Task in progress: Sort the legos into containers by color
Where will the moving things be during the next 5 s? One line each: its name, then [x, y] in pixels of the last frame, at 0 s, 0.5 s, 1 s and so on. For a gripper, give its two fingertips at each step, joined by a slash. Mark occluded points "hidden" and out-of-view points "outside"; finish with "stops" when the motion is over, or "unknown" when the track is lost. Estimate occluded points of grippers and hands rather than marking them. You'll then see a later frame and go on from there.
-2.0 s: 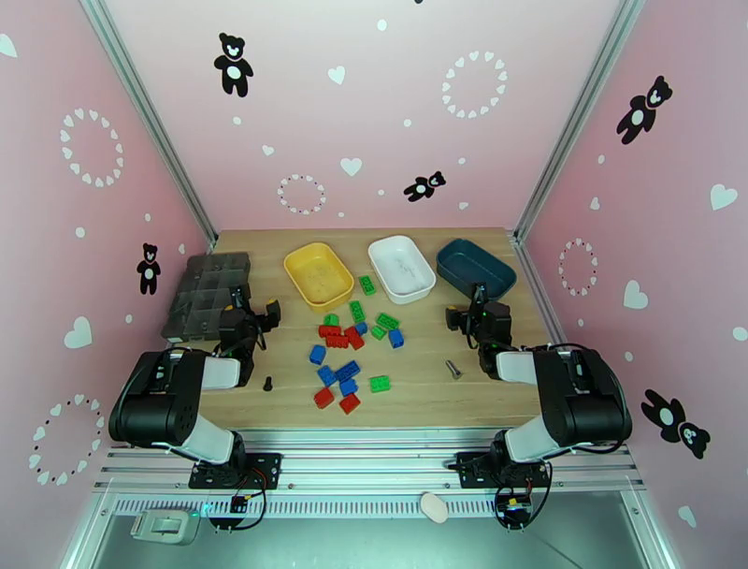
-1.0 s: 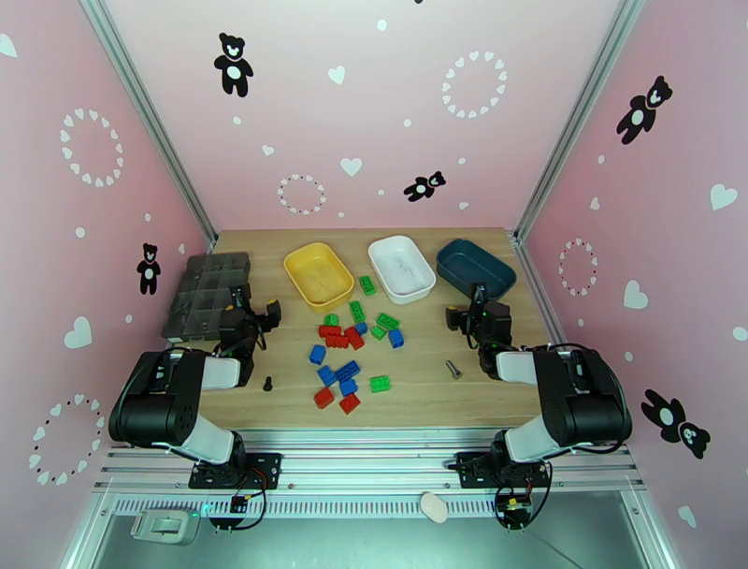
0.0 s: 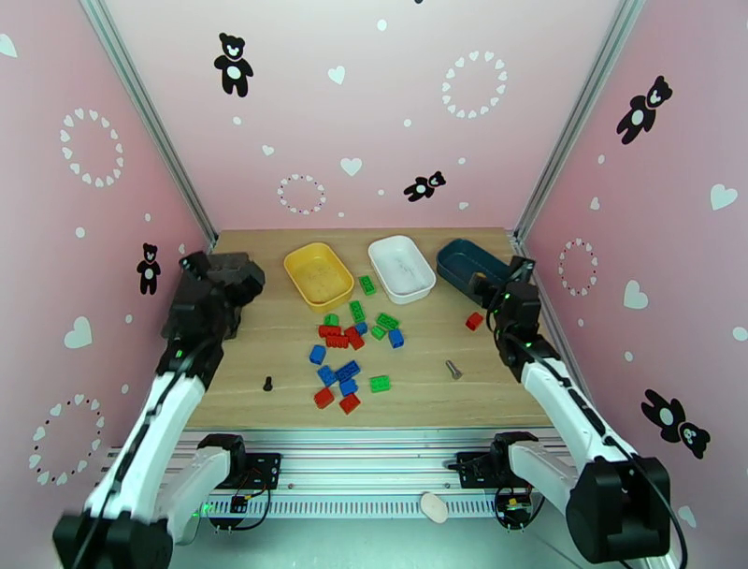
blue square lego brick: [396, 338] [396, 338] hidden hidden hidden hidden hidden [486, 275] [484, 270] hidden [473, 284]
left gripper: [259, 288]/[251, 270] [283, 325]/[270, 310] [308, 330]/[295, 317] [317, 329]/[305, 316] [323, 328]/[311, 315] [358, 315]/[349, 300] [413, 289]/[404, 275] [423, 284]/[416, 270] [405, 294]/[397, 280] [370, 306]/[362, 289] [330, 329]/[319, 315]
right gripper: [471, 291]/[477, 275] [427, 316]/[431, 299] [395, 342]/[395, 325] [392, 347]/[390, 331] [397, 346]/[393, 331] [413, 330]/[410, 316] [473, 310]/[476, 296] [485, 281]/[489, 267] [471, 276]/[475, 259] [441, 281]/[443, 265] [377, 340]/[373, 324]

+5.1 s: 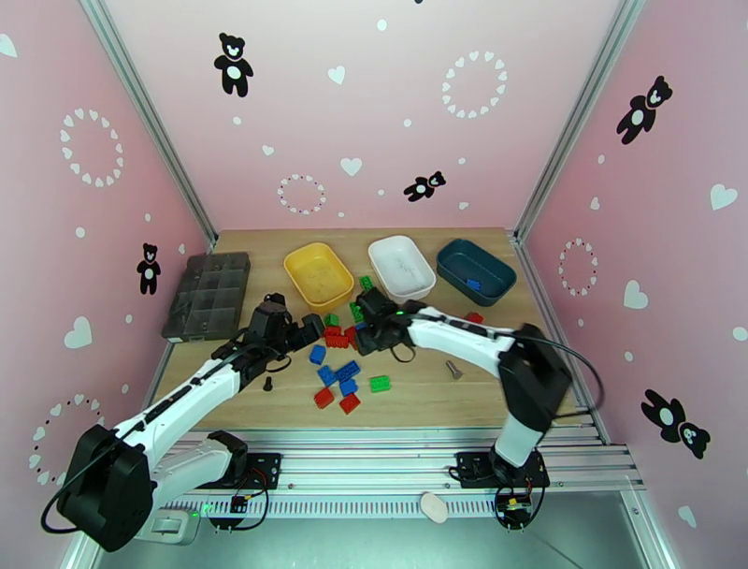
small blue lego brick: [361, 329] hidden hidden hidden hidden hidden [485, 282] [487, 284] [490, 286] stops
left gripper: [321, 334]/[310, 320] [321, 333]/[309, 319] [321, 333]/[309, 318] [324, 332]/[312, 318] [338, 325]/[327, 311] [399, 304]/[392, 289] [429, 303]/[424, 286] [409, 316]/[404, 300] [373, 337]/[367, 320] [337, 357]/[331, 340] [326, 364]/[323, 347]
right gripper: [365, 352]/[359, 336] [360, 343]/[359, 328] [357, 336]/[360, 322] [359, 334]/[361, 322] [368, 322]/[370, 310] [440, 293]/[443, 282] [476, 278]/[481, 264] [454, 294]/[458, 277] [417, 327]/[417, 310] [379, 361]/[375, 343] [373, 367]/[369, 349]

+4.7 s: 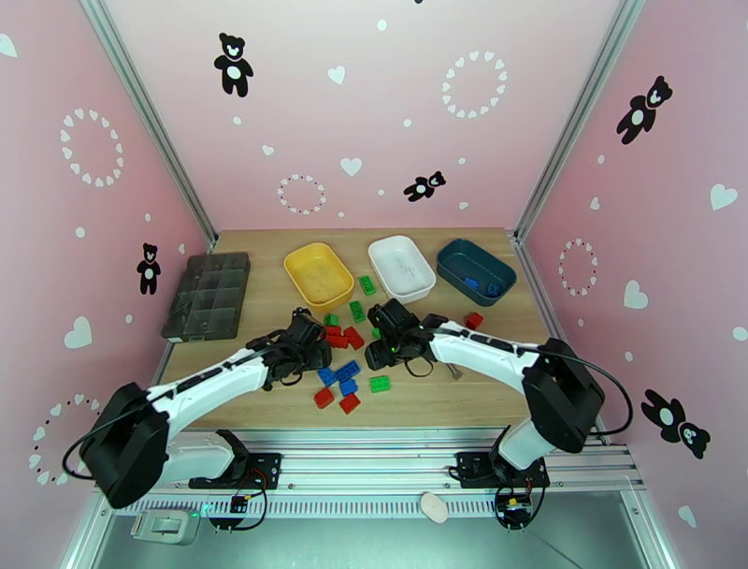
blue square lego brick: hidden hidden hidden hidden [400, 299] [453, 269] [465, 272] [458, 269] [453, 265] stops
left gripper: [328, 364]/[323, 347] [324, 364]/[323, 347] [319, 362]/[321, 347] [330, 354]/[331, 340] [384, 314]/[387, 300] [450, 275]/[452, 261] [465, 272]/[467, 254] [447, 271]/[447, 253] [402, 284]/[398, 266] [323, 318]/[314, 303] [298, 330]/[286, 317]
right gripper: [373, 369]/[368, 351] [374, 366]/[369, 348] [375, 363]/[370, 346] [385, 349]/[383, 331] [432, 314]/[435, 296] [464, 311]/[471, 294] [468, 319]/[476, 302] [457, 325]/[464, 308] [419, 338]/[420, 322] [341, 362]/[332, 347] [324, 374]/[320, 360]

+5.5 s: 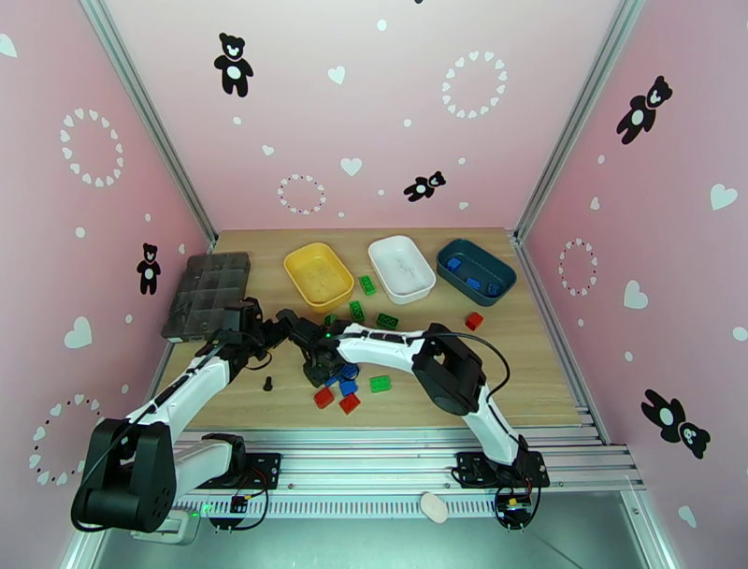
blue square lego brick: [327, 377] hidden hidden hidden [484, 279] [487, 290] stops
left gripper: [286, 337]/[273, 324] [306, 331]/[294, 317] [335, 323]/[325, 309] [401, 310]/[395, 294] [441, 300]/[435, 283] [415, 311]/[411, 295] [359, 320]/[351, 305] [322, 327]/[311, 313] [317, 330]/[305, 316] [318, 331]/[306, 317] [323, 331]/[311, 317]
right gripper: [324, 384]/[326, 369] [338, 360]/[338, 345] [368, 331]/[368, 317] [450, 289]/[453, 274] [474, 267]/[480, 250] [460, 268]/[464, 252] [408, 306]/[405, 290] [371, 349]/[363, 334] [362, 377]/[353, 364] [361, 373]/[357, 358] [364, 365]/[361, 351]

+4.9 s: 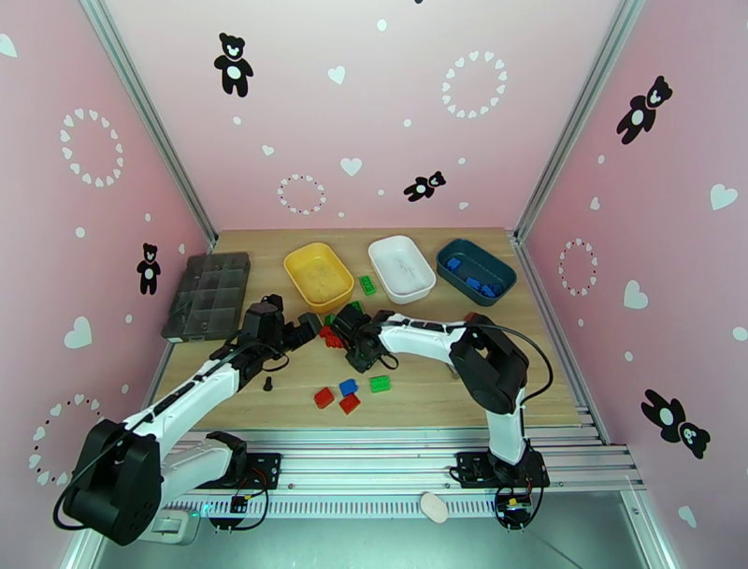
left gripper: [319, 331]/[307, 317] [337, 330]/[326, 316] [415, 309]/[410, 293] [423, 300]/[418, 284] [431, 291]/[427, 275] [361, 307]/[352, 292] [321, 328]/[309, 314] [315, 341]/[303, 327] [313, 344]/[302, 330] [316, 344]/[304, 330] [327, 339]/[316, 325]
right gripper: [360, 370]/[356, 356] [381, 348]/[378, 334] [448, 304]/[450, 290] [459, 282]/[462, 267] [470, 260]/[475, 244] [411, 309]/[408, 294] [363, 369]/[354, 355] [349, 393]/[337, 379] [346, 396]/[342, 381] [345, 393]/[342, 379] [353, 381]/[350, 367]

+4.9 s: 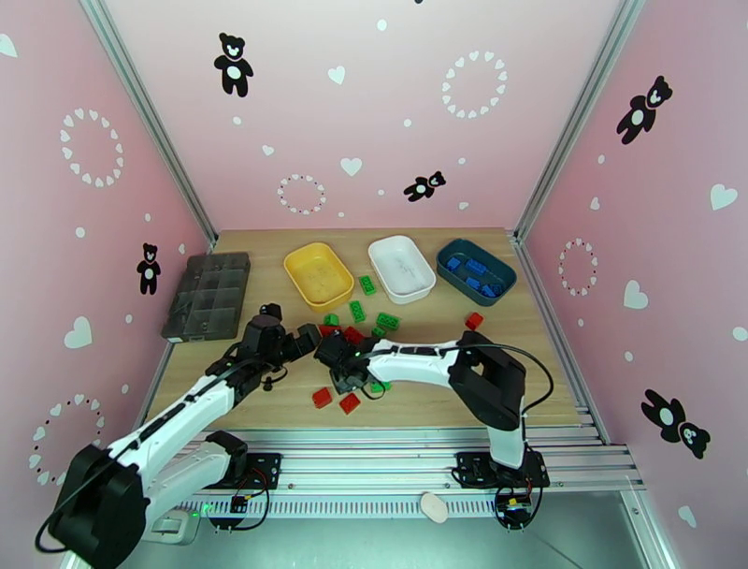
left gripper: [319, 343]/[307, 329] [358, 322]/[350, 307] [412, 308]/[407, 292] [438, 303]/[435, 286] [402, 313]/[397, 297] [363, 337]/[358, 321] [341, 369]/[337, 352] [337, 385]/[334, 367] [334, 401]/[331, 383] [330, 410]/[327, 392] [326, 410]/[323, 391]
right gripper: [344, 391]/[341, 377] [389, 339]/[387, 325] [439, 300]/[440, 286] [469, 269]/[473, 255] [461, 263]/[466, 247] [427, 290]/[430, 274] [381, 345]/[376, 329] [382, 362]/[376, 345] [382, 380]/[376, 361] [383, 389]/[377, 371] [383, 389]/[378, 370]

